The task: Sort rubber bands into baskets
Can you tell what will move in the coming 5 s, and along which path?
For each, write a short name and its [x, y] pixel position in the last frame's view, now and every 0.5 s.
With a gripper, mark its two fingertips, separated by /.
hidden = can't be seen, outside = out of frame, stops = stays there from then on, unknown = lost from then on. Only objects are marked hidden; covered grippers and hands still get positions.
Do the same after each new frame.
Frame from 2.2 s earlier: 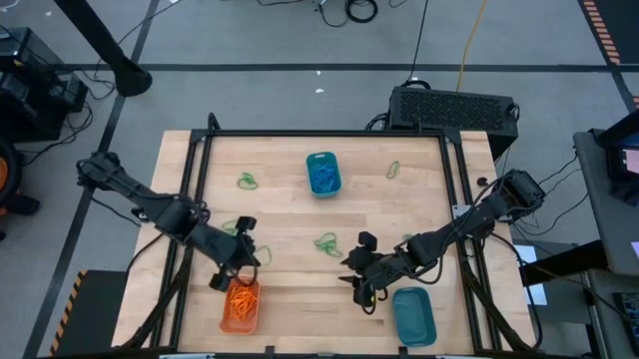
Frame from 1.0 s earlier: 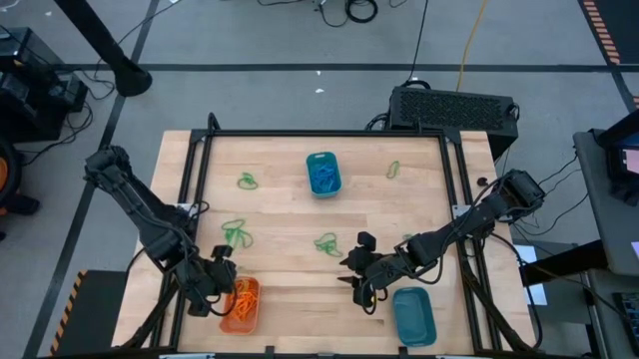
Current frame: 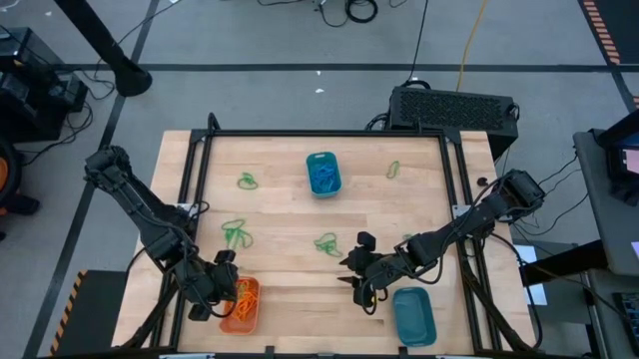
green rubber band: [238, 289] [236, 298] [235, 307] [234, 312] hidden hidden hidden [316, 306] [355, 308] [389, 312] [405, 319]
robot's left gripper: [235, 297]/[234, 301] [233, 308]/[233, 308] [232, 298]/[229, 307] [232, 294]/[229, 305] [228, 298]/[225, 308] [229, 302]/[229, 303] [262, 303]/[262, 303] [318, 297]/[318, 297] [365, 291]/[365, 291] [395, 305]/[395, 305] [412, 313]/[412, 313]
robot's right gripper: [339, 277]/[340, 264] [339, 277]/[340, 264] [339, 277]/[340, 264] [339, 277]/[340, 264] [339, 277]/[340, 264] [339, 277]/[340, 264] [340, 276]/[342, 263] [352, 277]/[353, 263] [370, 264]/[372, 250] [372, 259]/[374, 246] [370, 254]/[373, 241]

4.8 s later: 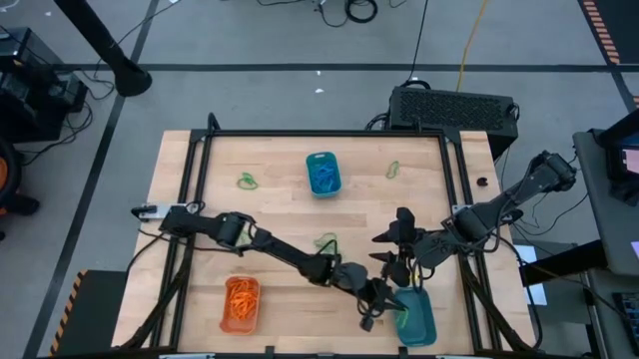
green rubber band: [402, 318] [408, 319] [405, 311] [402, 306] [400, 302] stops
robot's left gripper: [408, 312]/[408, 312] [414, 312]/[413, 313] [414, 299]/[412, 308] [408, 291]/[406, 299] [404, 290]/[402, 298] [397, 288]/[395, 296] [375, 290]/[371, 298] [295, 254]/[292, 261] [244, 208]/[247, 215] [238, 213]/[241, 219] [239, 218]/[243, 223]
robot's right gripper: [370, 254]/[373, 241] [370, 254]/[373, 241] [369, 254]/[372, 241] [367, 253]/[370, 240] [367, 253]/[370, 240] [367, 253]/[370, 240] [368, 254]/[370, 241] [368, 253]/[370, 240] [347, 251]/[350, 238] [334, 263]/[338, 250] [335, 266]/[338, 253]

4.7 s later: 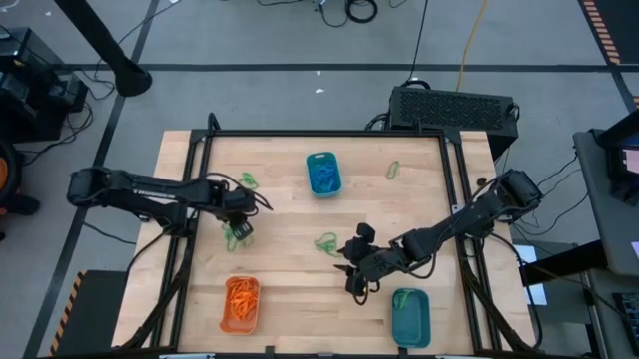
green rubber band: [233, 225] hidden hidden hidden hidden hidden hidden [396, 297] [403, 308] [407, 317] [405, 319]
robot's left gripper: [240, 216]/[243, 221] [239, 219]/[242, 225] [244, 223]/[244, 224] [271, 225]/[271, 225] [300, 257]/[300, 257] [336, 285]/[336, 285] [371, 295]/[371, 295] [393, 298]/[393, 298] [410, 316]/[410, 316] [408, 314]/[408, 315] [407, 310]/[405, 318]
robot's right gripper: [335, 265]/[338, 252] [335, 266]/[338, 254] [336, 266]/[338, 254] [338, 259]/[341, 246] [339, 246]/[344, 234] [354, 230]/[360, 220] [382, 214]/[383, 213] [396, 206]/[396, 206] [395, 206]/[395, 206] stops

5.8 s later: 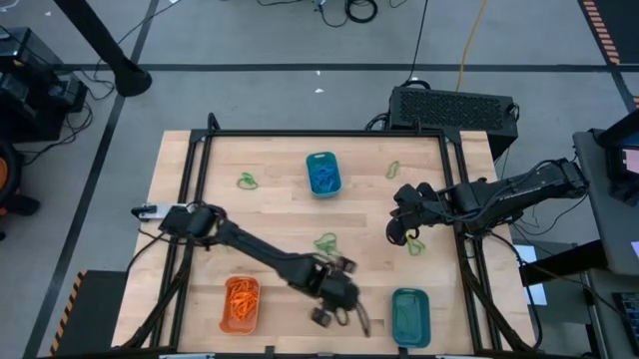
green rubber band: hidden hidden hidden hidden hidden hidden hidden [244, 242] [288, 265] [332, 288] [356, 299]
robot's left gripper: [352, 290]/[347, 300] [273, 231]/[272, 242] [225, 224]/[227, 233] [226, 223]/[229, 232] [227, 226]/[230, 234] [227, 226]/[230, 235] [225, 226]/[228, 233] [231, 230]/[231, 230] [274, 255]/[274, 256] [336, 288]/[336, 288] [393, 307]/[393, 307]

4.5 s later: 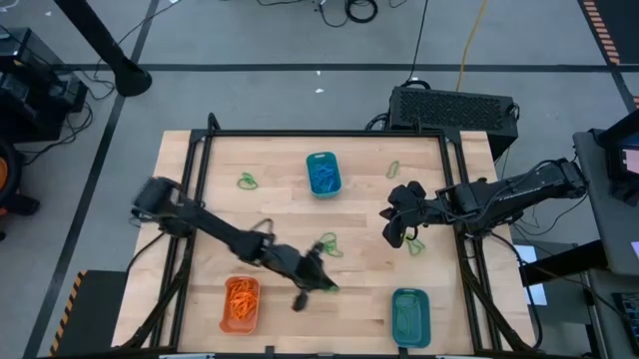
green rubber band: [332, 288] [356, 299] [380, 309] [404, 320] [403, 319] [404, 313] stops
robot's left gripper: [336, 288]/[336, 288] [393, 307]/[393, 307] [410, 323]/[410, 323] [410, 320]/[409, 321] [412, 307]/[408, 318] [412, 300]/[407, 311] [395, 283]/[391, 294] [330, 245]/[327, 255] [336, 250]/[332, 260] [343, 248]/[340, 258] [339, 255]/[338, 258]
robot's right gripper: [381, 214]/[381, 214] [381, 214]/[381, 214] [384, 218]/[384, 218] [398, 218]/[398, 218] [394, 218]/[394, 218] [393, 219]/[393, 219] [390, 219]/[390, 219] [390, 219]/[390, 219] [385, 223]/[385, 223] stops

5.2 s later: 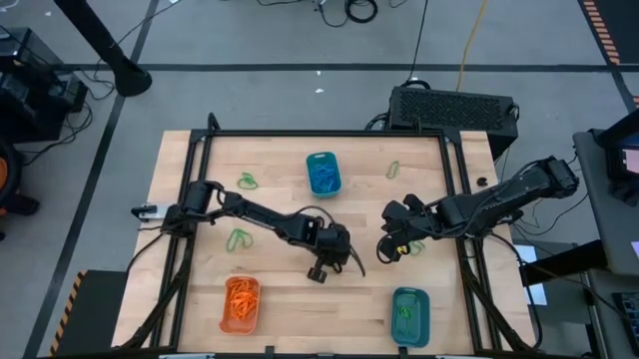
green rubber band: hidden hidden [399, 325] [411, 317] stops
robot's left gripper: [339, 262]/[339, 262] [364, 311]/[363, 311] [404, 331]/[404, 331] [415, 318]/[415, 318] [418, 310]/[415, 317] [409, 297]/[405, 307] [336, 266]/[331, 274] [270, 212]/[269, 221] [236, 231]/[236, 239] stops
robot's right gripper: [383, 228]/[383, 228] [382, 223]/[382, 223] [401, 230]/[401, 230] [414, 233]/[414, 233] [414, 233]/[414, 233] [410, 234]/[410, 234] [408, 232]/[408, 232] [397, 231]/[397, 231] [385, 231]/[385, 231] stops

